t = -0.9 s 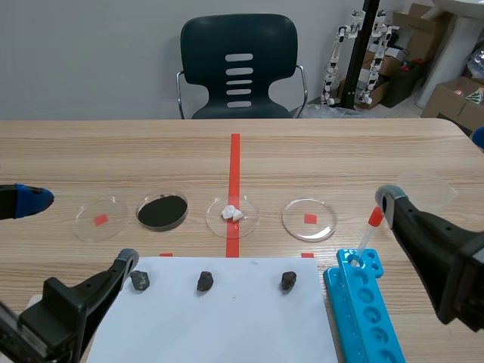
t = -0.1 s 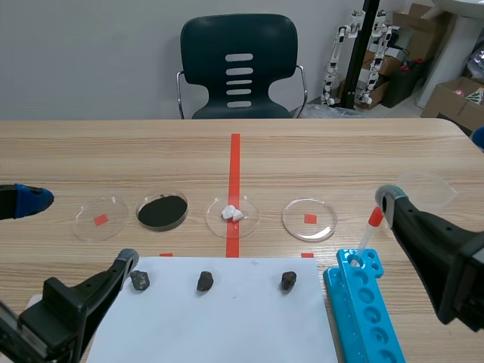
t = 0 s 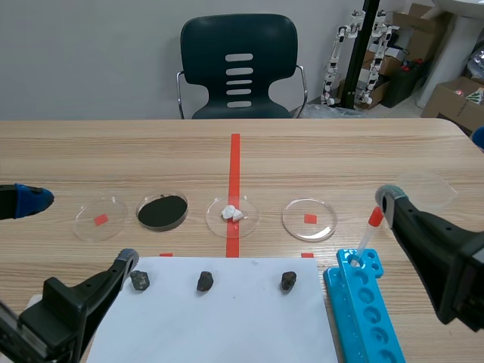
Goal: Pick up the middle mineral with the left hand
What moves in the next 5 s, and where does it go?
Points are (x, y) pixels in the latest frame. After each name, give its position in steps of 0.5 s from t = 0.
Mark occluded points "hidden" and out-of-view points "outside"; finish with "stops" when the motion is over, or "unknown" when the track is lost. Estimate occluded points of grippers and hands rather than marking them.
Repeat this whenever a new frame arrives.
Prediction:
robot's left gripper: (94, 233) (94, 233) (94, 235) (94, 234) (132, 259) (170, 286) (206, 269) (213, 273) (215, 279) (217, 281) (216, 286)

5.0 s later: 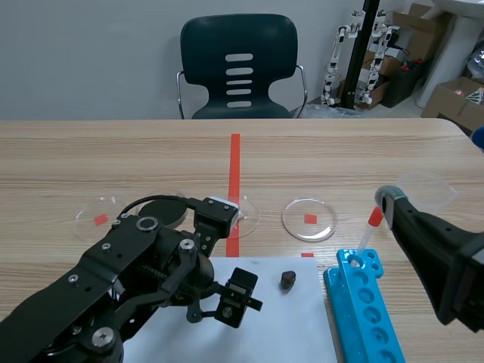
robot's left gripper: (216, 286) (216, 285) (216, 285) (217, 286) (214, 267) (205, 237) (213, 247) stops

